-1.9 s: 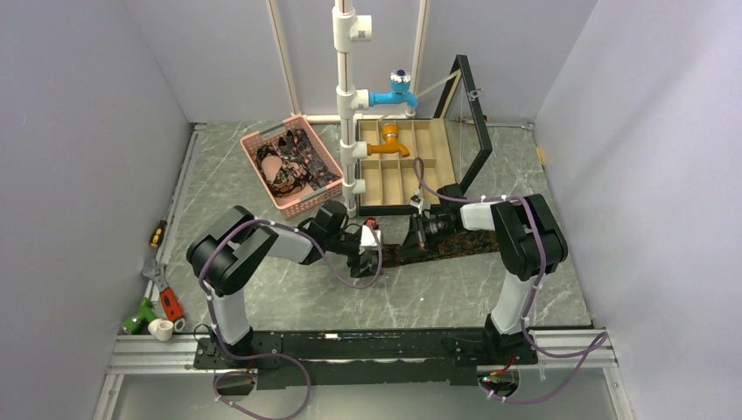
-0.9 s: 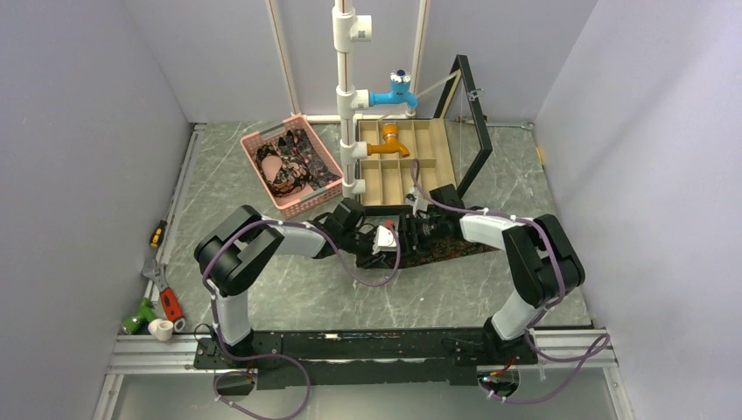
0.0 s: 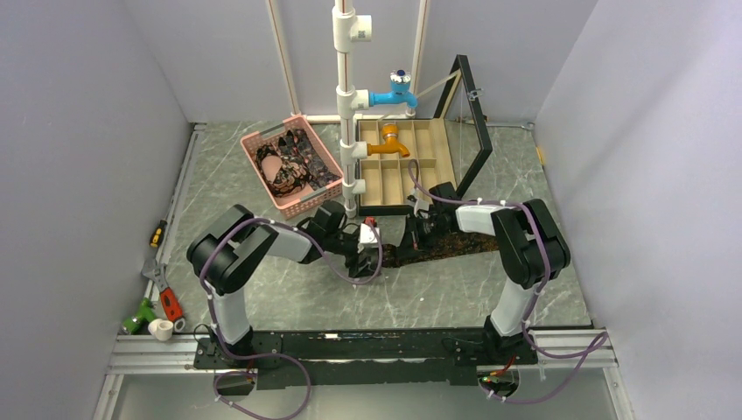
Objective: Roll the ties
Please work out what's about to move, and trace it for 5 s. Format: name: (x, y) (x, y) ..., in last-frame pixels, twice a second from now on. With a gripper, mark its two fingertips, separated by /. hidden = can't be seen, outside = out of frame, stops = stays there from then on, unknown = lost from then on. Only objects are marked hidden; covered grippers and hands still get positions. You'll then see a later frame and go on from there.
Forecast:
robot's left gripper: (381, 249)/(380, 274) (393, 253)/(393, 263) (387, 258)/(387, 265) (380, 254)/(381, 261) (380, 255)/(381, 262) (380, 255)/(381, 262) (381, 255)/(381, 262) (381, 255)/(381, 263) (380, 246)/(382, 268) (388, 245)/(390, 270) (395, 252)/(396, 262)
robot's right gripper: (396, 257)/(396, 258) (396, 256)/(397, 256) (409, 252)/(413, 252) (408, 257)/(411, 257) (394, 254)/(406, 255) (385, 254)/(390, 256) (386, 247)/(395, 251) (388, 251)/(389, 252) (397, 255)/(397, 255) stops

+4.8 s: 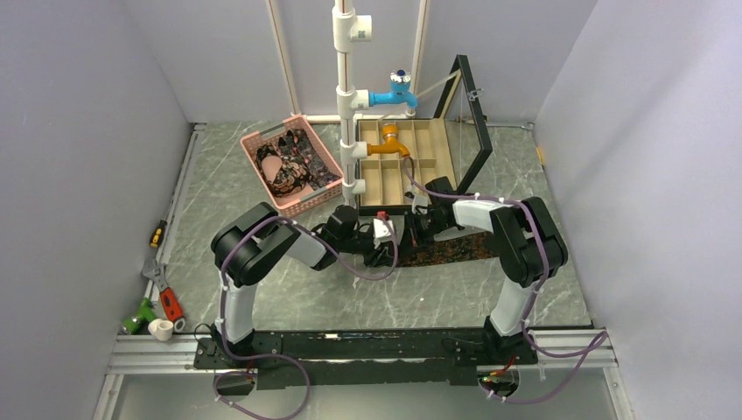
robot's left gripper: (397, 251)/(399, 260) (392, 253)/(393, 263) (393, 254)/(393, 264) (392, 248)/(392, 269) (397, 248)/(399, 270) (401, 251)/(403, 261) (392, 250)/(392, 261) (392, 250)/(392, 261) (381, 241)/(383, 267) (401, 241)/(401, 270) (410, 249)/(410, 260)
robot's right gripper: (398, 255)/(398, 255) (395, 250)/(403, 250) (390, 252)/(392, 252) (401, 253)/(401, 253) (406, 255)/(406, 255) (406, 254)/(406, 254) (400, 248)/(412, 249) (398, 252)/(398, 253) (411, 258)/(412, 258) stops

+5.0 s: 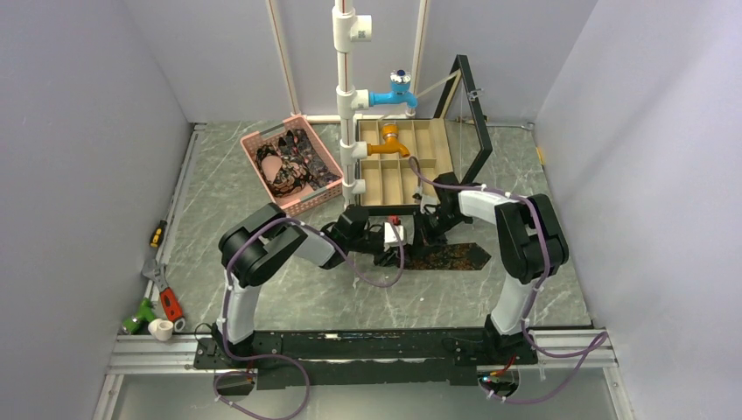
dark orange-patterned tie: (442, 256) (435, 260) (435, 260) (432, 260) (432, 260) (432, 260) (436, 261) (433, 262) (428, 259) (425, 258) (420, 259)
robot's left gripper: (409, 250)/(409, 260) (400, 253)/(400, 264) (399, 253)/(399, 264) (397, 253)/(397, 264) (397, 253)/(397, 264) (398, 251)/(397, 273) (407, 250)/(405, 270) (406, 256)/(406, 262) (400, 252)/(401, 260) (398, 251)/(399, 259) (392, 254)/(391, 263)
robot's right gripper: (412, 257)/(413, 257) (406, 253)/(411, 254) (407, 260)/(407, 260) (405, 249)/(415, 251) (398, 254)/(401, 255) (406, 256)/(406, 256) (414, 257)/(414, 257) (413, 257)/(414, 257) (425, 258)/(426, 258) (428, 262)/(429, 261) (432, 260)/(432, 260)

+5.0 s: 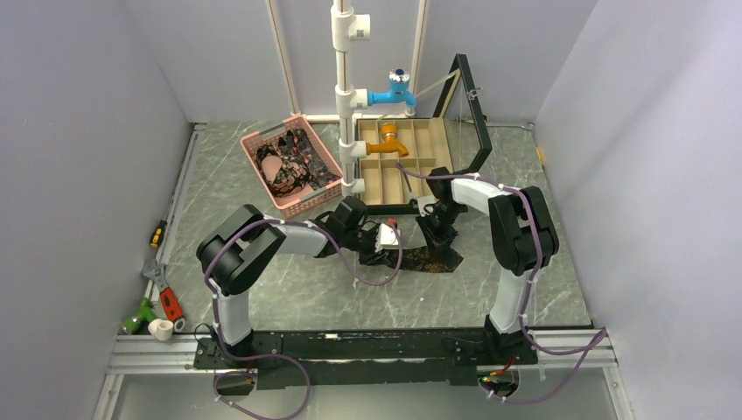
robot's left gripper: (392, 255)/(392, 263) (395, 255)/(394, 264) (395, 255)/(394, 264) (395, 254)/(394, 265) (398, 250)/(397, 270) (408, 249)/(409, 268) (403, 250)/(404, 262) (395, 246)/(397, 258) stops
robot's right gripper: (432, 260)/(433, 260) (411, 246)/(422, 244) (396, 248)/(403, 249) (400, 251)/(400, 251) (409, 254)/(409, 254) (414, 255)/(414, 255) (407, 251)/(407, 251) (415, 245)/(416, 245) (421, 256)/(421, 256) (422, 253)/(422, 253) (404, 242)/(414, 243)

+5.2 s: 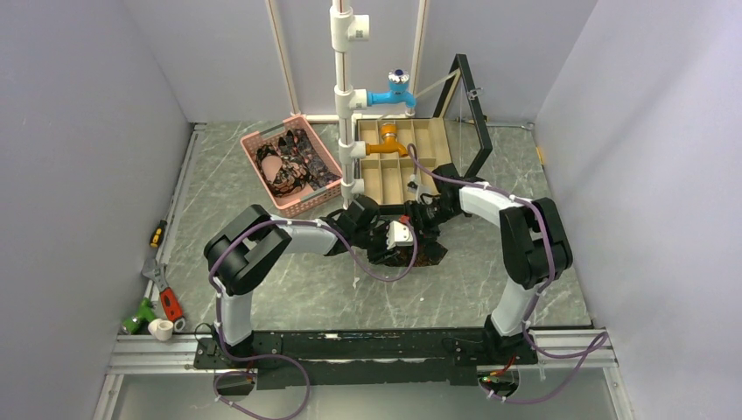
robot's left gripper: (397, 249)/(398, 261) (398, 246)/(399, 267) (408, 241)/(409, 266) (414, 247)/(416, 256) (400, 248)/(401, 259) stops
robot's right gripper: (398, 246)/(405, 248) (410, 251)/(411, 251) (422, 253)/(422, 253) (421, 252)/(422, 252) (418, 240)/(429, 239) (419, 249)/(442, 256) (408, 242)/(428, 252) (396, 238)/(413, 247) (398, 249)/(415, 256) (404, 250)/(411, 253) (406, 248)/(412, 251)

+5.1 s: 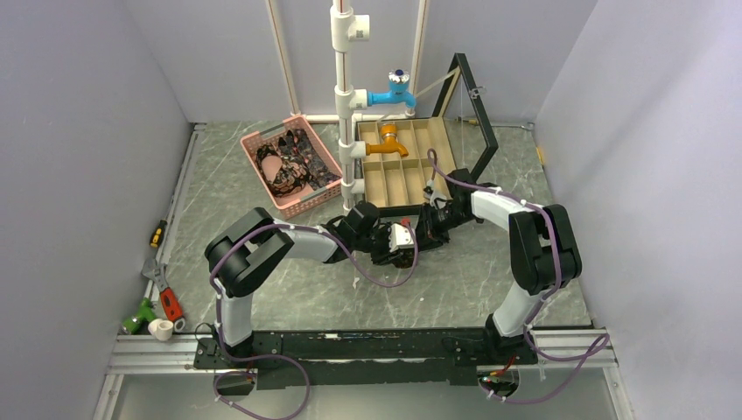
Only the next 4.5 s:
dark orange-patterned tie: (405, 255) (407, 254) (407, 254) (406, 256) (408, 252) (407, 252) (410, 243) (422, 211) (437, 190) (437, 184)
robot's left gripper: (401, 248)/(402, 260) (397, 241)/(399, 271) (408, 245)/(408, 272) (407, 250)/(405, 276) (405, 244)/(405, 275) (408, 243)/(409, 274) (410, 244)/(409, 275) (381, 235)/(383, 267) (374, 240)/(375, 271) (369, 239)/(372, 269)
robot's right gripper: (409, 249)/(411, 250) (411, 251)/(411, 251) (412, 250)/(412, 250) (413, 252)/(413, 252) (412, 248)/(413, 248) (409, 248)/(410, 248) (414, 243)/(414, 243) (429, 204)/(430, 204) (444, 190)/(444, 190) (441, 183)/(442, 183)

